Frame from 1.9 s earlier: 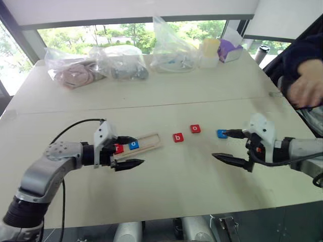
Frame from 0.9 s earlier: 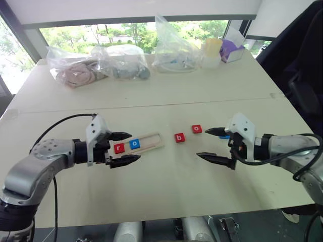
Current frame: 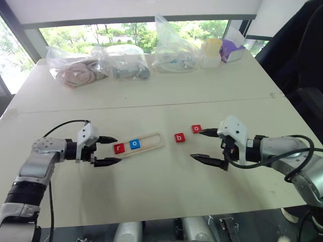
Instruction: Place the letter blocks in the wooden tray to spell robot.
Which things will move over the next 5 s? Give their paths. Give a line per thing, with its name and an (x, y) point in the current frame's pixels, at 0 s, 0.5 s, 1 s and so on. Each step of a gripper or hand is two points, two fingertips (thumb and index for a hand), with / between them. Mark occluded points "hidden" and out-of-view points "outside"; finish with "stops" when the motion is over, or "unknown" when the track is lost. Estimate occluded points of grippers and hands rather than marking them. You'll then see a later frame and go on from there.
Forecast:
wooden tray: (137, 146) (138, 145) (139, 145) (155, 155) (169, 162) (172, 162) (171, 162) stops
red letter r block: (119, 148) (119, 148) (120, 149) (135, 156) (148, 160) (152, 160) (151, 160) stops
blue letter o block: (134, 144) (135, 144) (135, 144) (150, 154) (164, 160) (168, 160) (166, 160) stops
red letter b block: (179, 138) (179, 138) (179, 138) (181, 138) (182, 138) (182, 138) (181, 138) (177, 138) (178, 138) (179, 138) (205, 147)
left gripper: (118, 141)/(122, 159) (120, 140)/(125, 159) (121, 141)/(126, 159) (137, 148)/(140, 167) (151, 152)/(152, 172) (155, 150)/(156, 173) (149, 150)/(151, 172) (128, 149)/(134, 170) (131, 141)/(140, 163) (136, 144)/(146, 166) (143, 149)/(152, 173)
right gripper: (198, 132)/(190, 155) (198, 132)/(189, 155) (198, 132)/(189, 155) (199, 131)/(190, 154) (199, 131)/(190, 153) (199, 130)/(190, 153) (197, 129)/(187, 151) (189, 128)/(176, 146) (179, 132)/(171, 144) (178, 132)/(173, 140) (203, 140)/(198, 147)

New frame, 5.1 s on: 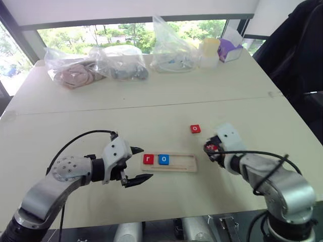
red letter b block: (212, 149) (215, 159) (215, 159) (216, 160) (216, 160) (183, 153) (176, 159) stops
right gripper: (209, 142)/(204, 149) (214, 153)/(207, 161) (218, 143)/(215, 165) (213, 153)/(216, 176) (211, 154)/(212, 167) (179, 147)/(179, 159) (172, 153)/(170, 164) (173, 150)/(169, 168) (175, 145)/(170, 167) (181, 140)/(173, 160) (193, 126)/(183, 143)

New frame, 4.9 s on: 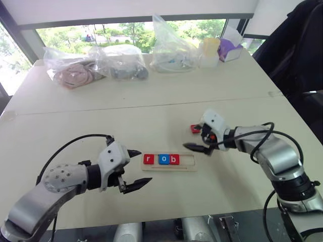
red letter o block: (195, 129) (196, 128) (204, 133) (216, 150) (220, 154) (221, 154) (217, 155) (200, 158) (188, 158) (184, 158) (181, 158)
left gripper: (142, 153)/(152, 178) (146, 147)/(156, 171) (151, 144)/(160, 169) (158, 146)/(164, 171) (159, 146)/(165, 172) (156, 147)/(162, 172) (149, 148)/(155, 174) (145, 148)/(151, 174) (146, 147)/(152, 173) stops
right gripper: (193, 127)/(183, 145) (192, 124)/(186, 135) (200, 127)/(198, 136) (215, 144)/(211, 153) (228, 143)/(219, 160) (221, 146)/(218, 167) (214, 149)/(215, 165) (197, 152)/(198, 164) (185, 152)/(185, 164) (181, 152)/(181, 164) (178, 152)/(178, 164)

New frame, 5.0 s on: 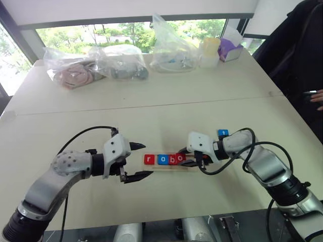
blue letter t block: (223, 134) (223, 134) (223, 134) (223, 134) (223, 134) (223, 134) (229, 134) (230, 134) hidden hidden (230, 134)
left gripper: (146, 146)/(154, 171) (148, 148)/(155, 173) (148, 148)/(156, 173) (148, 147)/(156, 172) (149, 147)/(157, 172) (149, 147)/(157, 172) (151, 146)/(158, 171) (153, 145)/(160, 170) stops
right gripper: (178, 152)/(178, 164) (182, 153)/(183, 165) (180, 154)/(179, 166) (178, 153)/(178, 165) (178, 150)/(178, 171) (185, 131)/(181, 152) (219, 128)/(208, 139) (227, 126)/(213, 135) (230, 120)/(209, 129) (230, 119)/(205, 128) (237, 119)/(212, 127)
hand on the left: (317, 109)/(310, 101) (301, 104)/(295, 100) (307, 86)/(282, 84) (305, 85)/(299, 91) (322, 70)/(319, 83) (320, 67)/(304, 82) (300, 70)/(297, 80) (294, 72)/(297, 80) (295, 81)/(296, 90) (302, 76)/(299, 89) (317, 64)/(310, 82)
hand on the right: outside outside outside outside outside (322, 83)/(301, 80) (317, 81)/(294, 79) (314, 81)/(290, 80) (316, 92)/(292, 92) (320, 87)/(296, 86) (322, 76)/(307, 74)

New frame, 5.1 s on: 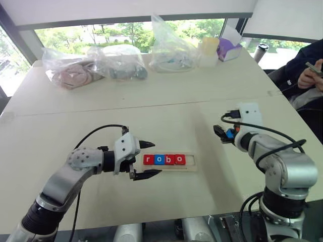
blue letter t block: (230, 134) (229, 134) hidden hidden (221, 136) (222, 146) (222, 157) (222, 162) (222, 162) (216, 160) (195, 158)
left gripper: (155, 145)/(163, 170) (156, 145)/(163, 170) (157, 145)/(163, 170) (157, 145)/(163, 170) (157, 145)/(164, 170) (156, 144)/(162, 170) (155, 143)/(160, 169) (152, 145)/(156, 173) (148, 149)/(151, 177) (145, 154)/(147, 184) (143, 149)/(145, 177)
right gripper: (239, 118)/(214, 126) (231, 123)/(207, 132) (226, 125)/(207, 134) (224, 127)/(211, 135) (222, 129)/(216, 136) (228, 133)/(218, 147) (233, 137)/(219, 158) (225, 146)/(221, 170) (220, 153)/(222, 177) (215, 155)/(216, 166) (194, 153)/(195, 165)
hand on the left: (320, 62)/(313, 81) (319, 56)/(315, 77) (315, 50)/(314, 62) (314, 40)/(315, 44) (314, 31)/(317, 25) outside outside outside outside outside outside
hand on the right: (322, 73)/(309, 72) (322, 65)/(312, 65) (318, 71)/(302, 71) (314, 78)/(293, 77) (309, 84)/(285, 83) (311, 84)/(288, 83) (315, 84)/(291, 84) (316, 85)/(292, 84) (315, 86)/(293, 85) (313, 86)/(289, 85) (314, 88)/(291, 87)

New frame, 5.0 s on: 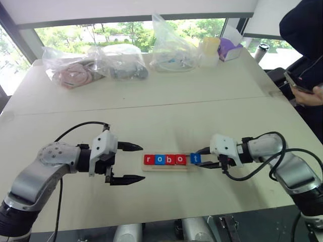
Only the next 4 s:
blue letter t block: (195, 158) (192, 159) (190, 159) (190, 160) (189, 160) (189, 161) (189, 161) stops
left gripper: (143, 149)/(145, 177) (144, 149)/(147, 177) (145, 148)/(148, 177) (146, 149)/(149, 178) (147, 149)/(150, 178) (148, 149)/(151, 177) stops
right gripper: (194, 153)/(195, 165) (192, 154)/(193, 165) (190, 154)/(191, 165) (189, 154)/(190, 166) (189, 155)/(190, 167) (188, 156)/(189, 167) (188, 151)/(189, 167) (187, 146)/(188, 167) (186, 141)/(186, 165)

